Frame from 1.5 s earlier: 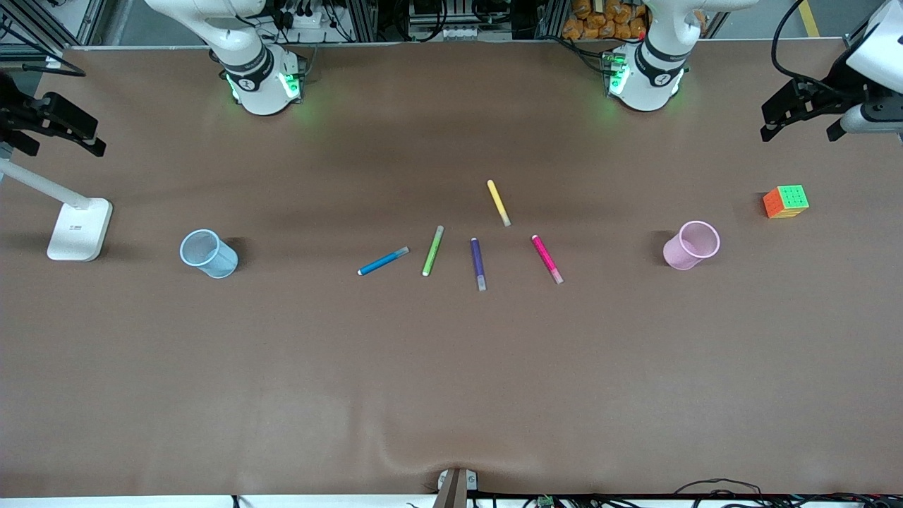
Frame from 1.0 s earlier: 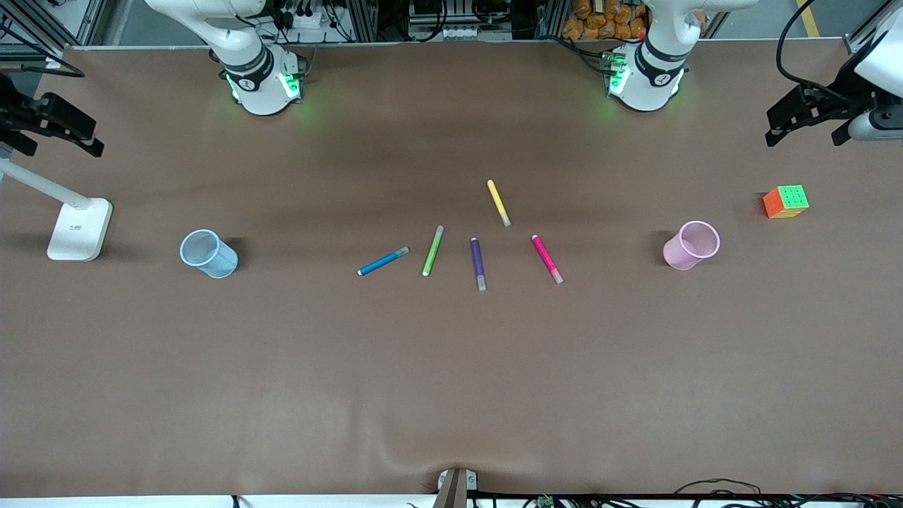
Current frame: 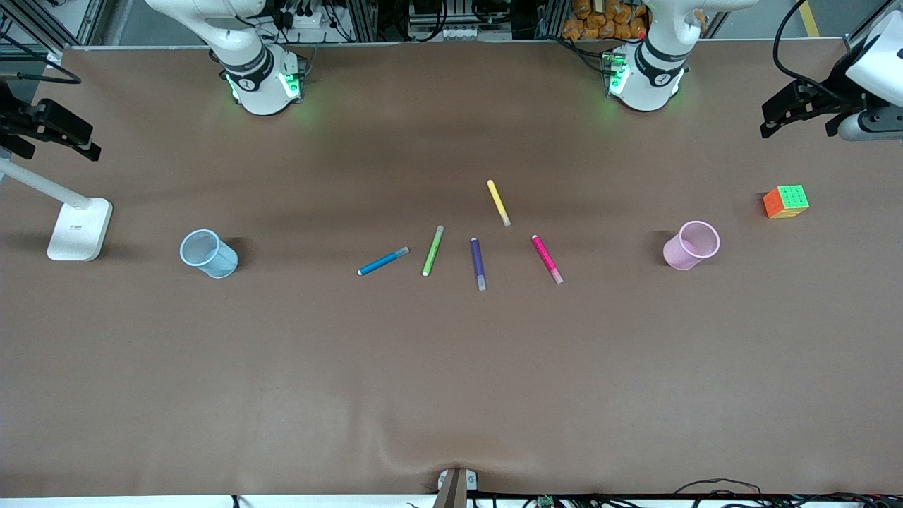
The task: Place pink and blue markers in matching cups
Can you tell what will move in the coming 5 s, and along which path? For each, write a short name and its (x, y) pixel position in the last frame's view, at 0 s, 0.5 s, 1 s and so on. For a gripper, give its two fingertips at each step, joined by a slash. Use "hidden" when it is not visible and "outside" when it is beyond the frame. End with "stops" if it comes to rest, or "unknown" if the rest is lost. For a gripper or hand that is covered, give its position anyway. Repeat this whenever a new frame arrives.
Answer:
robot's left gripper: (767, 136)/(827, 132) (769, 137)/(829, 132) (766, 140)/(827, 134) (758, 144)/(816, 138) (710, 170)/(765, 168) (646, 189)/(694, 186) (606, 220)/(648, 211) (566, 242)/(603, 228) (558, 265)/(590, 249) (553, 274)/(575, 262) (548, 274)/(561, 267)
robot's right gripper: (35, 154)/(97, 155) (37, 156)/(97, 157) (36, 156)/(97, 157) (39, 158)/(99, 160) (49, 169)/(108, 170) (51, 171)/(109, 172) (52, 173)/(109, 175) (54, 177)/(111, 179) (72, 189)/(126, 191) (81, 198)/(134, 200) (93, 202)/(144, 204)

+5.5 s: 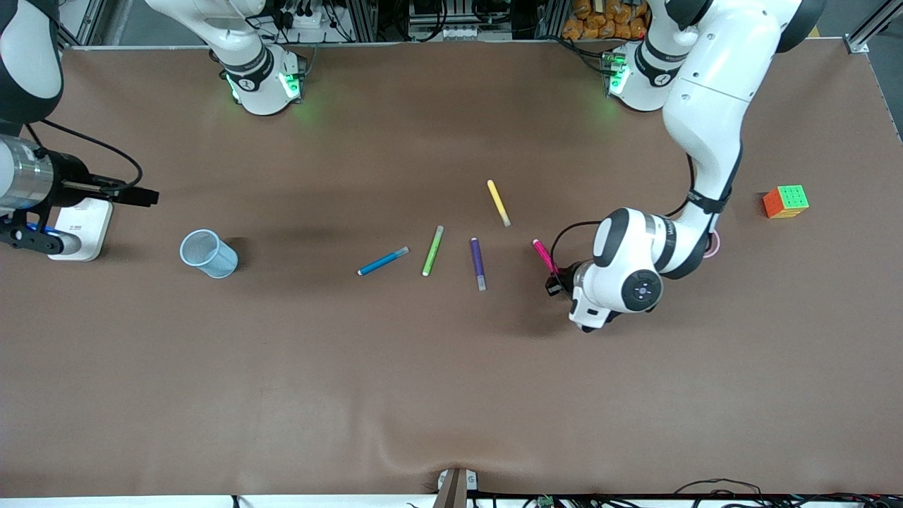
pink marker: (547, 262) (591, 264) (643, 258) (668, 253) (692, 247) (717, 242) (720, 247) (714, 249) (701, 248) stops
blue marker: (382, 261) (382, 261) (382, 261) (382, 261) (382, 261) (382, 261) (382, 261) (382, 261) (380, 261) (370, 263) (356, 264)
robot's left gripper: (555, 276)/(560, 273) (601, 280)/(607, 276) (654, 273)/(661, 270) (704, 258)/(711, 254) (727, 247)/(734, 243) (727, 250)/(734, 247) (730, 256)/(737, 254) (724, 258)/(730, 255) (703, 261)/(730, 250) (702, 260)/(743, 244) (680, 251)/(724, 235)
robot's right gripper: (107, 184)/(156, 197) (143, 174)/(185, 193) (174, 168)/(214, 193) (220, 181)/(256, 209) (288, 226)/(314, 256) (346, 232)/(367, 264) (372, 239)/(390, 270) (385, 243)/(403, 272) (395, 250)/(407, 270) (401, 258)/(404, 263) (366, 252)/(369, 257)

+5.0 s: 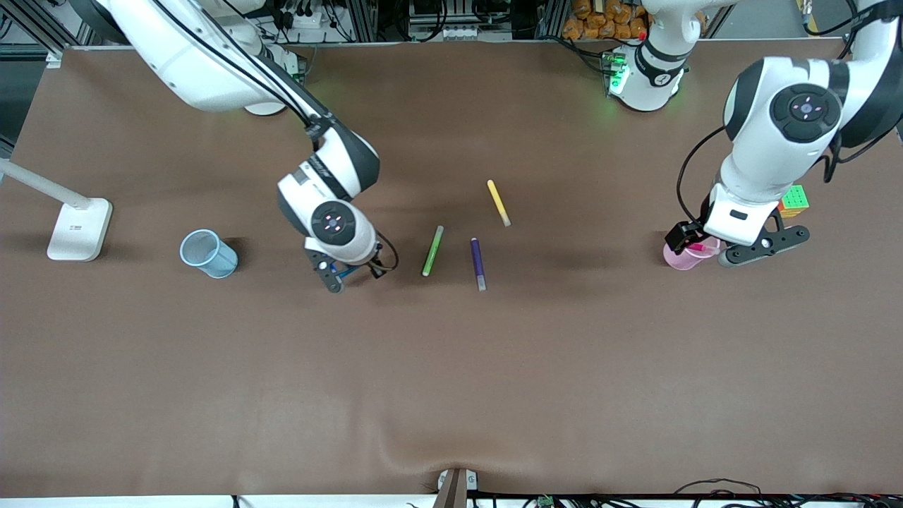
blue marker: (360, 264) (298, 261) (273, 259) (249, 256) (223, 248) (203, 239) (200, 237) (206, 243) (202, 255) stops
robot's left gripper: (680, 251)/(724, 236) (654, 243)/(704, 230) (678, 233)/(733, 223) (722, 212)/(781, 206) (755, 166)/(816, 162) (761, 140)/(820, 135) (756, 142)/(815, 138) (753, 148)/(812, 144) (754, 154)/(814, 149) (759, 157)/(818, 152) (761, 160)/(819, 155)
robot's right gripper: (369, 253)/(373, 259) (315, 244)/(320, 250) (296, 241)/(302, 246) (263, 236)/(269, 241) (234, 224)/(240, 229) (207, 212)/(213, 217) (206, 216)/(212, 220) (206, 219)/(212, 223) (194, 223)/(215, 237) (187, 243)/(220, 261) (173, 272)/(212, 283)

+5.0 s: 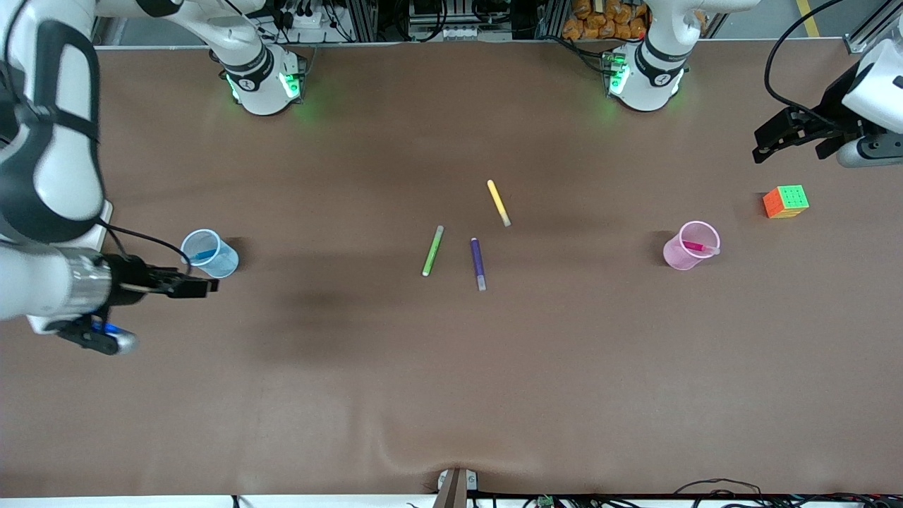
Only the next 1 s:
robot's right gripper: (177, 273)/(215, 284) (120, 241)/(160, 250) (57, 182)/(113, 189)

